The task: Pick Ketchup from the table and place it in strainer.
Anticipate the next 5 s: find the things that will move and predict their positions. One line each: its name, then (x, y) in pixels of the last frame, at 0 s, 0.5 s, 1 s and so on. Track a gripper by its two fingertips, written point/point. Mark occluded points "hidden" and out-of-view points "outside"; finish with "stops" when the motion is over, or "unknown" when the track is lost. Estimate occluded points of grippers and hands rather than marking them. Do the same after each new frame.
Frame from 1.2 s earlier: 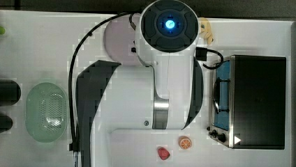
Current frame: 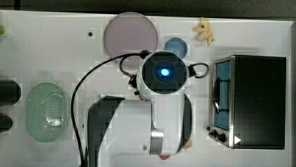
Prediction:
red ketchup bottle: (143, 93) (143, 93) (143, 93) (143, 93) (143, 93) hidden hidden hidden hidden (50, 103) (51, 104)
gripper: (166, 97)/(141, 86) (161, 94)/(138, 94) (162, 89)/(141, 93) (159, 93)/(140, 97) (155, 94)/(138, 98) (153, 94)/(140, 96) (161, 89)/(146, 92) (165, 93)/(147, 95) (127, 94)/(109, 96) (69, 104)/(51, 106) (53, 106)/(35, 106)

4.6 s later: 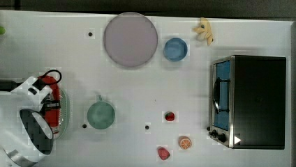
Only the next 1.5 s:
red ketchup bottle: (50, 103) (51, 105) (52, 107) (54, 109)
gripper: (57, 104)/(40, 107) (53, 106)/(36, 106) (57, 107)/(36, 105) (57, 108)/(34, 105)

